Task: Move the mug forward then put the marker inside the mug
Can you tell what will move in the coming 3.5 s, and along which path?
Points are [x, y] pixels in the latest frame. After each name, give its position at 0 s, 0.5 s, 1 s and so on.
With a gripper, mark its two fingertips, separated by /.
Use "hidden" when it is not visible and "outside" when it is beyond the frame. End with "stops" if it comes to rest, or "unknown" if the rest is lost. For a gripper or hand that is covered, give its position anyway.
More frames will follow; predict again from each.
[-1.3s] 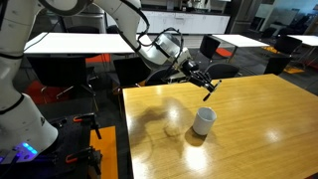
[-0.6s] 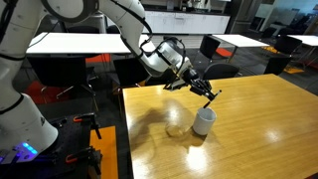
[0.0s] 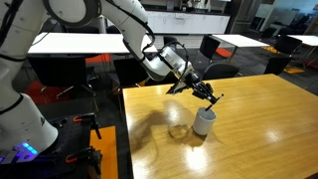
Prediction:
black and white marker: [214, 102] [207, 118] hidden hidden hidden hidden hidden hidden
gripper: [215, 103]/[216, 102] [213, 103]/[216, 101] [209, 101]/[216, 95] [208, 88]/[214, 81] [203, 79]/[204, 71] [196, 75]/[193, 67] [185, 75]/[180, 68] [178, 71]/[171, 63]

